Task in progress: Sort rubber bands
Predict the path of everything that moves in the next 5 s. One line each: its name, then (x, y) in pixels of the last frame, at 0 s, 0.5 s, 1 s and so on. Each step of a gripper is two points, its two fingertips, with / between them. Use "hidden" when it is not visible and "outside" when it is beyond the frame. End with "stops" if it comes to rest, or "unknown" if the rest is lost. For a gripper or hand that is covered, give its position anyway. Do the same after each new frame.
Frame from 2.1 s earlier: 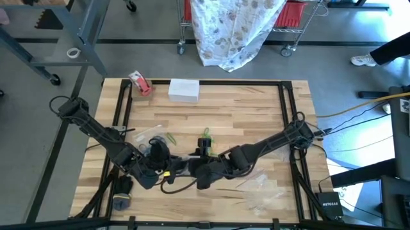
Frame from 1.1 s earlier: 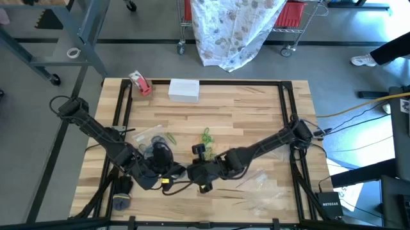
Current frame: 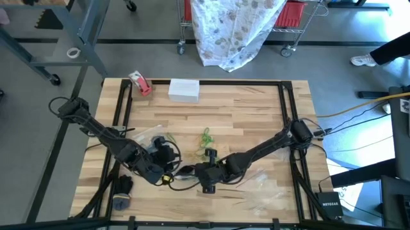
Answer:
robot's left gripper: (180, 156)/(181, 161) (186, 178)/(186, 183) (187, 172)/(187, 176) (187, 172)/(187, 173) (189, 176)/(189, 176) (187, 178)/(187, 178) (185, 181)/(185, 181) (186, 180)/(186, 180) (186, 180)/(186, 180) (176, 174)/(177, 180) (163, 169)/(164, 175)
robot's right gripper: (199, 170)/(199, 170) (195, 171)/(195, 171) (195, 171)/(195, 171) (195, 171)/(195, 171) (197, 171)/(197, 171) (205, 170)/(205, 168) (196, 179)/(195, 169) (201, 181)/(200, 173) (194, 174)/(193, 172) (198, 170)/(198, 170) (198, 170)/(198, 170)

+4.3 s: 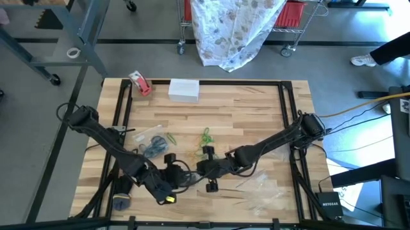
robot's left gripper: (186, 177)/(186, 180) (161, 169)/(162, 175) (168, 169)/(168, 175) (169, 171)/(169, 173) (169, 172)/(169, 172) (169, 174)/(169, 174) (173, 175)/(173, 175) (173, 175)/(173, 175) (173, 175)/(173, 175) (173, 175)/(173, 175) (179, 168)/(180, 173)
robot's right gripper: (196, 171)/(196, 171) (198, 170)/(198, 170) (198, 170)/(198, 170) (198, 170)/(198, 170) (200, 171)/(200, 171) (186, 175)/(185, 166) (173, 177)/(172, 168) (173, 175)/(173, 172) (175, 174)/(175, 173) (183, 170)/(183, 170) (183, 170)/(183, 170)

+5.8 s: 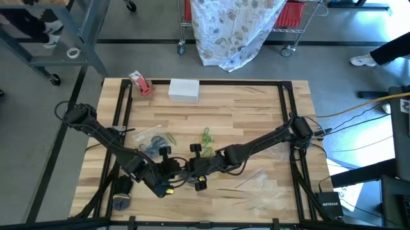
clear zip bag of dark rubber bands: (188, 176) (190, 176) (191, 174) (192, 174) (193, 174) (193, 174) (194, 173) (197, 171) (201, 169) stops
robot's left gripper: (181, 168)/(181, 168) (176, 166)/(176, 166) (183, 166)/(183, 170) (185, 166)/(185, 168) (186, 167)/(186, 167) (187, 167)/(187, 167) (187, 167)/(187, 167) (186, 167)/(186, 167) (181, 167)/(181, 167) (188, 166)/(188, 169) (197, 163)/(197, 171)
robot's right gripper: (184, 170)/(183, 169) (188, 169)/(188, 168) (187, 168)/(187, 167) (187, 168)/(187, 167) (188, 170)/(188, 165) (188, 169)/(187, 164) (190, 166)/(190, 165) (200, 163)/(200, 162) (216, 163)/(216, 162) (212, 165)/(212, 164) (212, 165)/(212, 164)

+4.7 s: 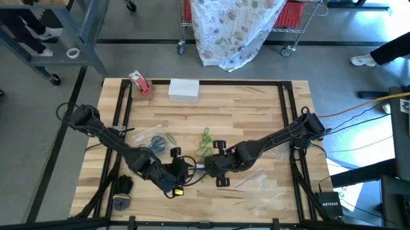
clear zip bag of dark rubber bands: (202, 169) (202, 168) (203, 167) (203, 166) (204, 165) (204, 164) (207, 154) (208, 139) (208, 123) (207, 117) (204, 119)
robot's left gripper: (193, 167)/(194, 174) (199, 162)/(200, 170) (205, 160)/(205, 168) (202, 163)/(202, 163) (198, 163)/(198, 163) (198, 163)/(198, 163) (202, 152)/(202, 152) (203, 129)/(203, 129) (203, 113)/(203, 113) (200, 111)/(200, 111) (198, 116)/(198, 116)
robot's right gripper: (212, 165)/(212, 164) (212, 165)/(212, 164) (211, 164)/(211, 163) (213, 164)/(213, 163) (225, 165)/(225, 164) (228, 171)/(228, 166) (234, 161)/(234, 152) (241, 152)/(244, 143) (245, 151)/(247, 143) (249, 151)/(252, 143) (253, 157)/(257, 151)

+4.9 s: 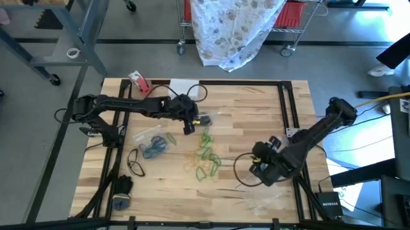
clear zip bag of dark rubber bands: (204, 119) (204, 116) (204, 112) stops
empty clear zip bag: (274, 149) (274, 149) (274, 149) (273, 149) (272, 147) (251, 146) (249, 145) stops
robot's left gripper: (198, 118)/(198, 118) (199, 108)/(199, 110) (198, 101)/(200, 108) (198, 121)/(199, 128) (195, 134)/(196, 141) stops
robot's right gripper: (252, 156)/(257, 149) (253, 159)/(258, 152) (253, 160)/(258, 153) (260, 157)/(266, 152) (264, 157)/(271, 153) (238, 157)/(242, 152) (240, 153)/(244, 146) (248, 146)/(254, 140) (260, 146)/(267, 142) (263, 149)/(269, 147) (263, 149)/(270, 147)

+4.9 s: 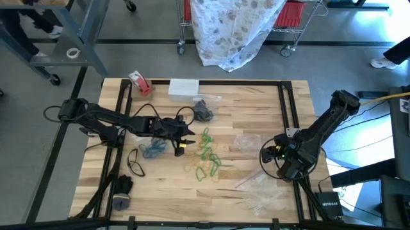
empty clear zip bag: (248, 143) (247, 143) (246, 143) (244, 143) (242, 142) (240, 142) (240, 142) (237, 141) (223, 139) (210, 138) (207, 137)
robot's left gripper: (195, 135)/(195, 142) (195, 135)/(195, 142) (195, 135)/(195, 142) (196, 136)/(196, 143) (197, 138)/(197, 144) (198, 146)/(198, 153) (198, 146)/(198, 153) (198, 146)/(198, 153) (203, 148)/(203, 155) (207, 142)/(207, 148) (207, 140)/(208, 146)
robot's right gripper: (263, 149)/(270, 147) (265, 150)/(271, 148) (258, 152)/(264, 149) (254, 152)/(259, 149) (246, 153)/(246, 153) (243, 160)/(244, 157) (252, 153)/(252, 145) (245, 150)/(245, 149) (228, 147)/(228, 147) (212, 144)/(212, 144) (211, 143)/(211, 143)

